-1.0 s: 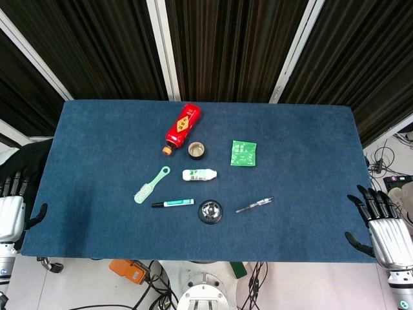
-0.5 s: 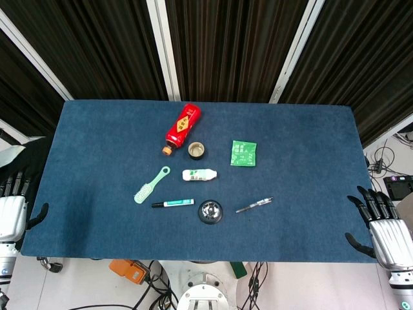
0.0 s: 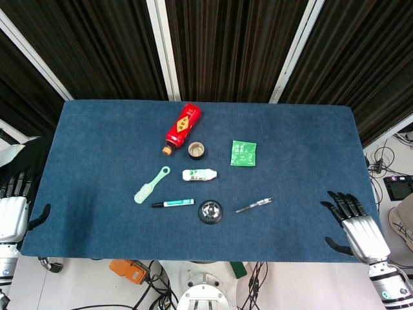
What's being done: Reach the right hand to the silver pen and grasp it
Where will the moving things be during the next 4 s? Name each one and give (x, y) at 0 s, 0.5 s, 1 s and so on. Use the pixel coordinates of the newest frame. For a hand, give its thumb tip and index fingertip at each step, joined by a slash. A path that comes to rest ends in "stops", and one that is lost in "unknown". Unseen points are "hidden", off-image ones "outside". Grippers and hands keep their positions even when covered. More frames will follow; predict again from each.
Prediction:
silver pen: (256, 205) (256, 205) (256, 205) (256, 205) (256, 205) (256, 207) (256, 207) (254, 203) (245, 174)
right robot hand: (326, 238)/(321, 202) (279, 220)/(271, 200) (252, 209)/(248, 196) (254, 211)/(250, 202) (255, 212)/(252, 203) (254, 211)/(252, 204) (253, 210)/(252, 204) (252, 206)/(250, 200) (242, 178)/(241, 171)

